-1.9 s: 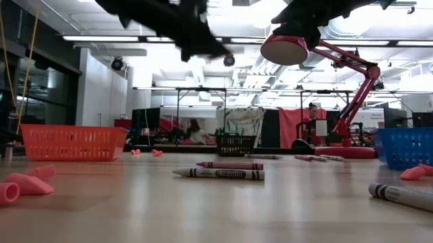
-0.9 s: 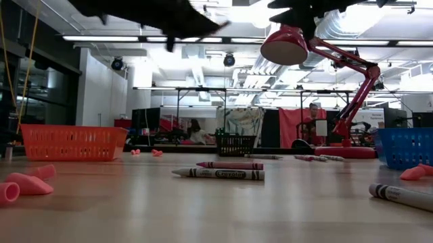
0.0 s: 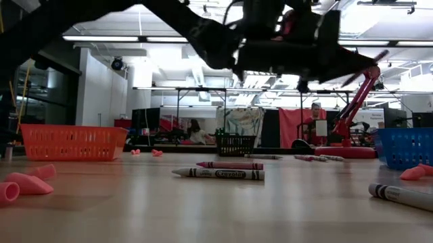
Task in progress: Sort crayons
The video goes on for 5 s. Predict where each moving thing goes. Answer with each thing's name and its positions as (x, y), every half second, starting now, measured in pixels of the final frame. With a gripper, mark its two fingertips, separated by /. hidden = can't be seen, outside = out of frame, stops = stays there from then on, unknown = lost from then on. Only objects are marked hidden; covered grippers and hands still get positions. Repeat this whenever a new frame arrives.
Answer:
red crayon: (365, 69) (389, 91) (395, 122) (399, 142) (399, 142) (399, 142) (399, 142) (399, 142) (399, 142) (399, 142) hidden
blue plastic basket: (418, 148) (418, 148) (418, 148) (418, 148) (418, 148) (418, 148) (418, 148) (418, 148) (418, 148) (416, 148) (407, 148)
robot's left gripper: (372, 63)/(372, 63) (393, 87)/(397, 85) (369, 88)/(380, 82) (289, 81)/(289, 81) (255, 85)/(255, 85) (271, 26)/(271, 26) (277, 13)/(277, 13) outside outside outside outside
robot's right gripper: outside outside outside outside/(267, 2) outside outside outside outside (361, 85)/(363, 91) (397, 137)/(398, 137) (361, 135)/(361, 135)

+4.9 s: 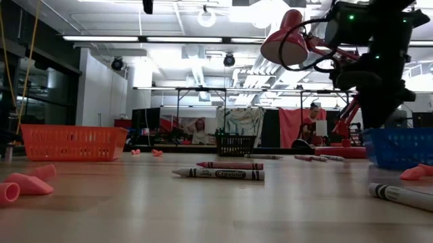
blue plastic basket: (409, 148) (396, 148) stops
red crayon: (304, 158) (304, 158) (304, 158) (304, 158) (303, 158) (298, 158) (289, 159) (285, 159) stops
robot's right gripper: (368, 136)/(368, 136) (350, 129)/(350, 129) (303, 108)/(304, 109) (301, 155)/(310, 155) (302, 159)/(312, 158) (307, 159)/(307, 159) (269, 80)/(269, 80) (245, 36)/(245, 36) (250, 42)/(250, 42) (268, 100)/(268, 100) (283, 145)/(293, 146)

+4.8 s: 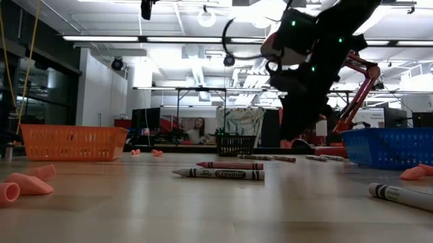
red crayon: (284, 159) (284, 159) (281, 153) (268, 119) (254, 86) (240, 53) (226, 21) hidden hidden hidden hidden
robot's left gripper: outside outside outside outside outside (190, 2)/(190, 2) outside (174, 5)/(174, 5) (178, 12)/(178, 12) stops
robot's right gripper: (281, 139)/(288, 141) (281, 150)/(291, 148) (284, 167)/(295, 165) (299, 163)/(299, 162) (300, 118)/(300, 118) (233, 37)/(233, 37) (230, 26)/(230, 26) (324, 69)/(324, 69) (428, 99)/(428, 99) (425, 135)/(424, 135) (418, 135)/(413, 135)

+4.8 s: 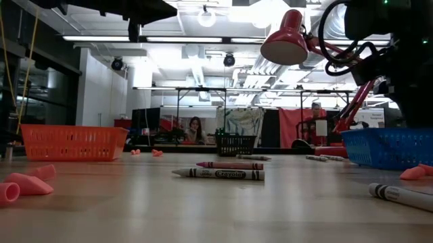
red crayon: (231, 165) (231, 165) (231, 165) (231, 165) (231, 165) (231, 165) (231, 165) (231, 165) (229, 166) (214, 98) (196, 49)
robot's left gripper: (177, 12)/(177, 12) (177, 12)/(177, 12) (178, 9)/(178, 8) outside outside (220, 37)/(220, 31) (254, 129)/(253, 128) (243, 168)/(242, 172) (232, 179)/(232, 179) (232, 100)/(232, 100) (190, 10)/(190, 10)
robot's right gripper: (420, 135)/(416, 135) (406, 104)/(397, 106) outside/(253, 1) (241, 5)/(241, 9) outside outside outside outside outside outside outside

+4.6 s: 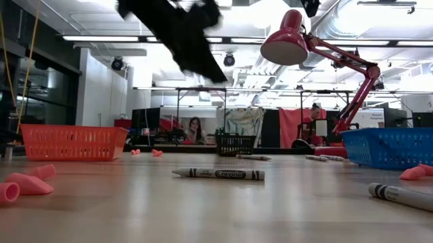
red crayon: (210, 81) (192, 42) (173, 2) (217, 21) (304, 53) (376, 65) hidden hidden hidden hidden hidden
robot's left gripper: (224, 80)/(224, 80) (185, 0)/(185, 0) outside (210, 0)/(210, 0) (309, 46)/(309, 46) (382, 58)/(382, 58) (380, 82)/(388, 75) (331, 68)/(335, 57) (251, 23)/(251, 23) outside outside

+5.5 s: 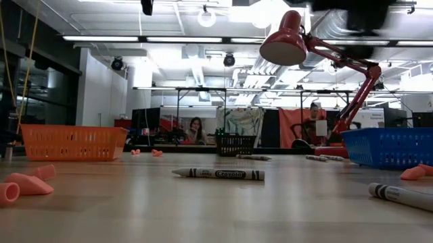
red crayon: hidden hidden hidden hidden hidden (284, 69) (206, 21) (223, 31) (307, 74) (380, 113) hidden
robot's right gripper: (367, 36)/(367, 36) outside outside outside outside (274, 87)/(275, 87) (203, 13)/(203, 13) (204, 19)/(204, 20) (306, 77)/(306, 77) (384, 120)/(384, 120) (416, 154)/(416, 154)

